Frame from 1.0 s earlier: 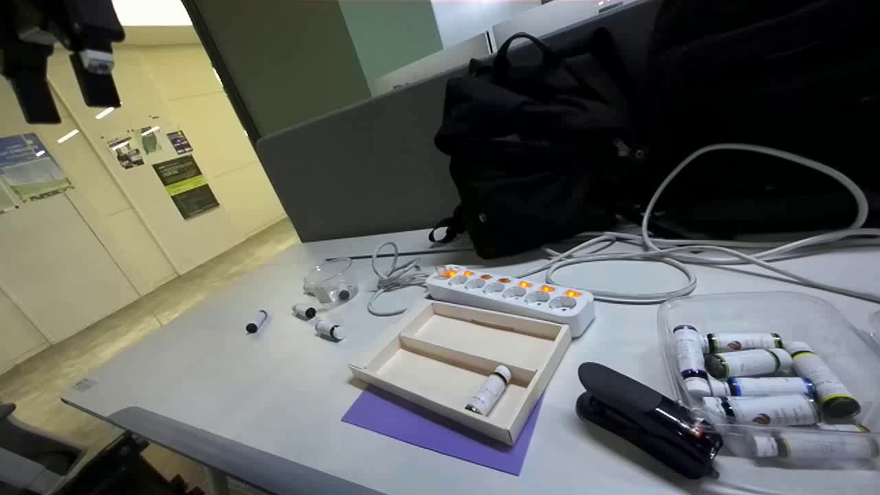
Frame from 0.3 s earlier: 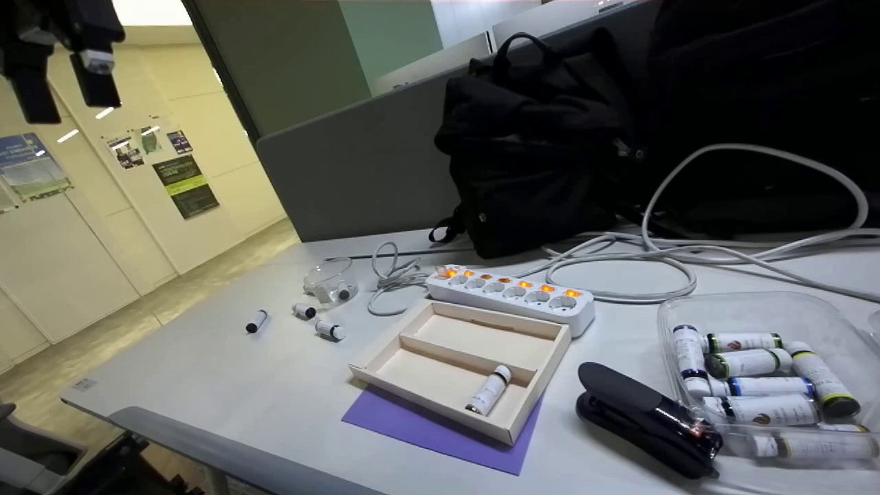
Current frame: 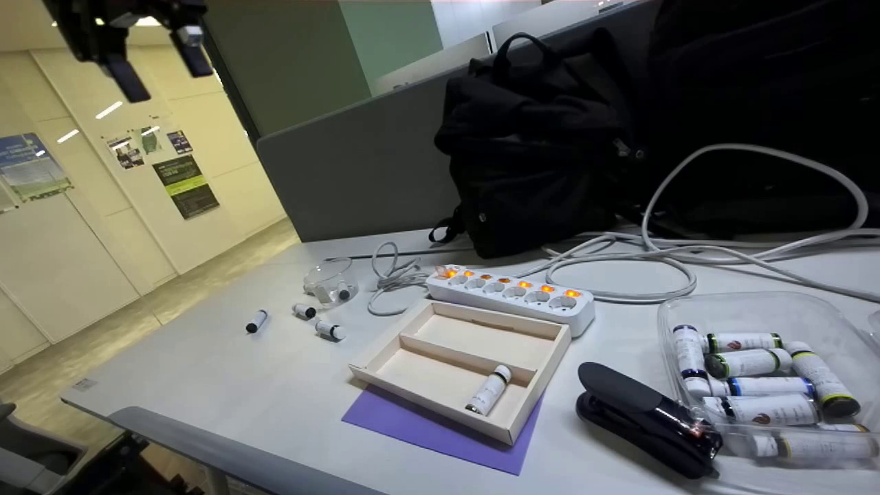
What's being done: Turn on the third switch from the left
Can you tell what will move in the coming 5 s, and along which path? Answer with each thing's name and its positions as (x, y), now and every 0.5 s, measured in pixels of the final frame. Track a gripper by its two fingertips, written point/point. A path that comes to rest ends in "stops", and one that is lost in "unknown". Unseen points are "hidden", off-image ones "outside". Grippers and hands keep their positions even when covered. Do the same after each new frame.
gripper: (142, 100)/(202, 76) (294, 100)/(351, 71) (399, 133)/(455, 106) (391, 127)/(449, 102) (440, 133)/(484, 110) (459, 185)/(486, 171) (478, 236)/(489, 231) (485, 263)/(490, 262) (485, 273)/(490, 271) (485, 277)/(491, 276) (482, 264)/(486, 262)

